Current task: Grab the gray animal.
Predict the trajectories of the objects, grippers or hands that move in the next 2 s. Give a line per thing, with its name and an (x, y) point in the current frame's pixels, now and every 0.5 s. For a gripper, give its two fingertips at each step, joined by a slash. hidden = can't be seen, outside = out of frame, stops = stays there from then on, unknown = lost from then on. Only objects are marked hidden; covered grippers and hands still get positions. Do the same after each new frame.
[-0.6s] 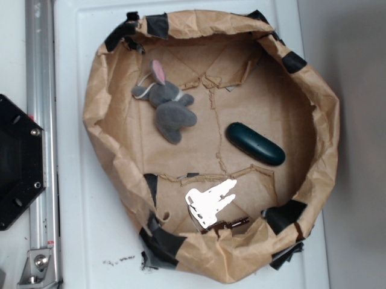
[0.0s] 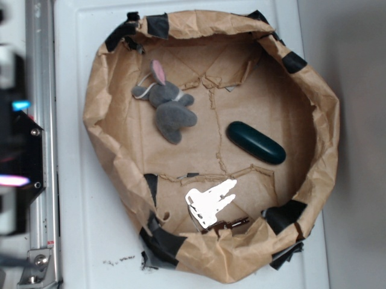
black robot gripper: outside (194, 83)/(156, 101) (185, 101)/(153, 118) (205, 109)/(186, 130) (224, 117)/(218, 143)

